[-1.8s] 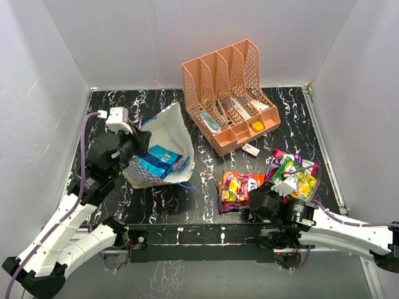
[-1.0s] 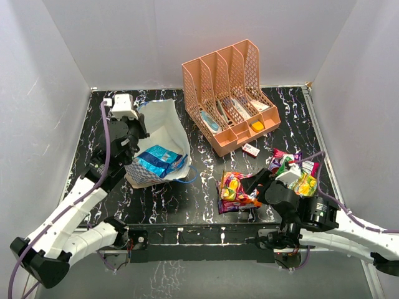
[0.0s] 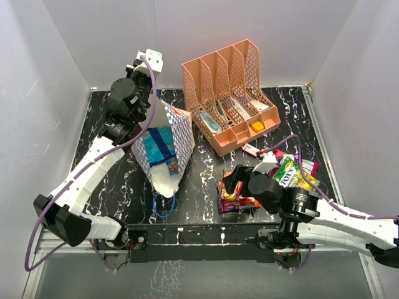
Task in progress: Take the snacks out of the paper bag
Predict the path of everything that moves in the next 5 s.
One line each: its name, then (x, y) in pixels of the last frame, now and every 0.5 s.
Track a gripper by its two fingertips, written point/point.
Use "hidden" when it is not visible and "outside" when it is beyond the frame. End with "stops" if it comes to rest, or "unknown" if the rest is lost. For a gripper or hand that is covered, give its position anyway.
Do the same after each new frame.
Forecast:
checkered paper bag: (163, 143) (161, 148) (152, 181) (150, 173) (152, 139) (155, 123) (153, 164) stops
large blue snack bag: (159, 146) (154, 140) (152, 181) (152, 179) (156, 144) (146, 124) (155, 159) (158, 164) stops
small blue M&M's packet: (173, 164) (171, 163) (171, 196) (172, 193) (174, 157) (168, 126) (167, 181) stops
robot's left gripper: (138, 63)/(139, 63) (135, 99)/(137, 100) (150, 117)/(151, 118) (133, 100)/(134, 100) (121, 64)/(122, 64) (139, 97)/(140, 97) (149, 131)/(150, 132) (155, 139)/(156, 139) stops
robot's right gripper: (223, 179)/(243, 179) (204, 186)/(222, 179) (174, 207)/(180, 185) (172, 183)/(188, 165) (198, 165)/(219, 153) (191, 173)/(212, 160) (180, 189)/(189, 167) (160, 202)/(160, 181) (155, 207)/(154, 187) (160, 206)/(156, 191) (162, 191)/(161, 187)

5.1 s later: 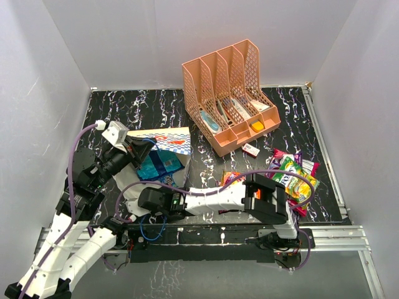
small blue M&M's packet: (167, 183) hidden (190, 170) (216, 170) (239, 173) hidden hidden hidden hidden (247, 186) (246, 188)
robot's left gripper: (156, 139)/(157, 139) (152, 133)/(153, 133) (150, 128)/(151, 128) (148, 125)/(149, 126) (149, 122)/(150, 123) (147, 122)/(149, 122) (144, 122)/(145, 122) (144, 122)/(145, 122) (143, 122)/(144, 122) (146, 125)/(147, 125) (147, 130)/(148, 130)
robot's right gripper: (162, 190)/(162, 188) (156, 186)/(156, 184) (175, 175)/(176, 173) (224, 171)/(226, 169) (240, 175)/(241, 175) (244, 173)/(245, 172) (237, 181)/(238, 181) (229, 190)/(237, 186) (203, 187)/(213, 174) (156, 198)/(157, 181) (156, 190)/(151, 175)

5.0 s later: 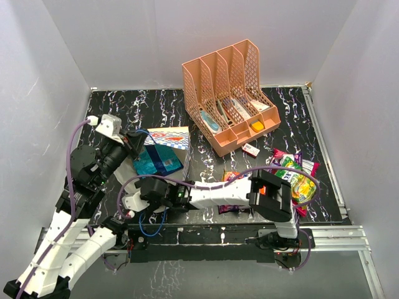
checkered paper bag: (153, 166) (154, 167) (154, 167) (154, 163) (153, 159) (154, 160) (155, 161) (156, 150) (151, 135) (145, 128) (142, 127)
large blue snack bag: (156, 163) (157, 163) (157, 160) (156, 157) (155, 155) (151, 159) (147, 164) (168, 141) (201, 108) (197, 129) (186, 149)
robot's left gripper: (147, 130)/(148, 130) (150, 135)/(151, 136) (152, 136)/(153, 137) (151, 137)/(152, 137) (148, 133)/(149, 133) (147, 121)/(148, 121) (149, 109)/(150, 109) (143, 100)/(144, 100) (114, 95)/(115, 95) (107, 92)/(109, 92) (91, 89)/(116, 79)
robot's right gripper: (155, 191)/(150, 176) (157, 182)/(153, 165) (153, 178)/(150, 161) (153, 165)/(152, 163) (147, 161)/(147, 159) (151, 165)/(151, 162) (152, 158)/(152, 155) (173, 125)/(175, 121) (219, 100)/(222, 98) (206, 131)/(208, 129) (190, 150)/(191, 147)

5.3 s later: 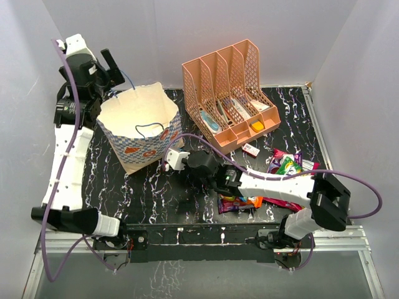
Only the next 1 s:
robot's left gripper: (88, 81)/(114, 70) (91, 75)/(118, 66) (117, 77)/(147, 80)
robot's right gripper: (190, 153)/(191, 150) (184, 172)/(184, 169) (177, 203)/(184, 183)

